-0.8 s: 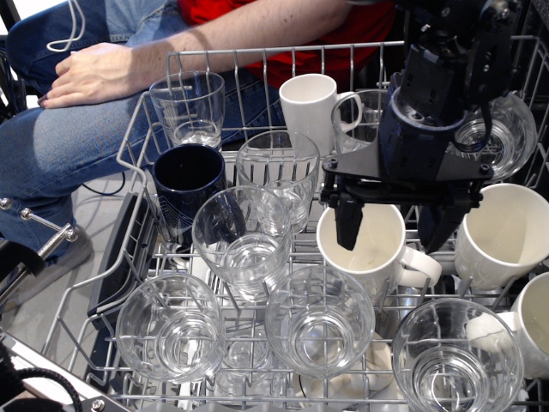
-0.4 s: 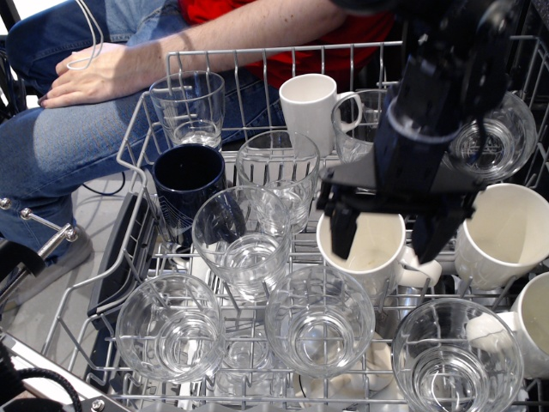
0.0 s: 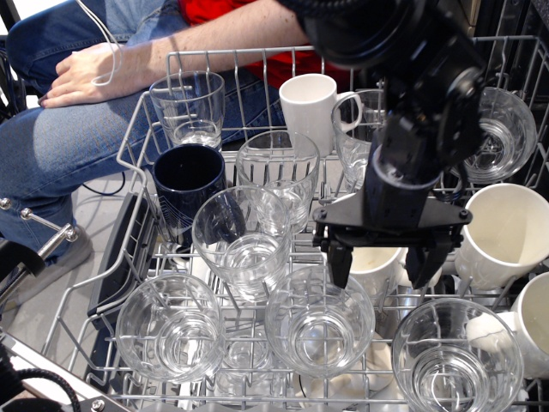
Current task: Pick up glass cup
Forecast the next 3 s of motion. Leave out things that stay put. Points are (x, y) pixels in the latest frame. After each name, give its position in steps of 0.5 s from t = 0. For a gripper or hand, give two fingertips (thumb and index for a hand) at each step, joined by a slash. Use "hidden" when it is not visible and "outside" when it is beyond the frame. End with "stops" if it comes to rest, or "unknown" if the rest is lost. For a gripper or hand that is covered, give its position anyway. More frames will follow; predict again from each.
clear glass cup: (319, 324) (319, 324) (319, 324) (319, 324) (318, 324) (311, 325) (329, 311)
black robot gripper: (341, 288)/(417, 288) (341, 299)/(412, 295) (340, 314)/(407, 306) (340, 336)/(400, 323) (348, 348)/(386, 337) (353, 341)/(372, 336) (377, 318)/(395, 316)
human hand, holding a white controller on the left: outside outside outside (60, 2)/(42, 10) (73, 2)/(56, 10) outside outside

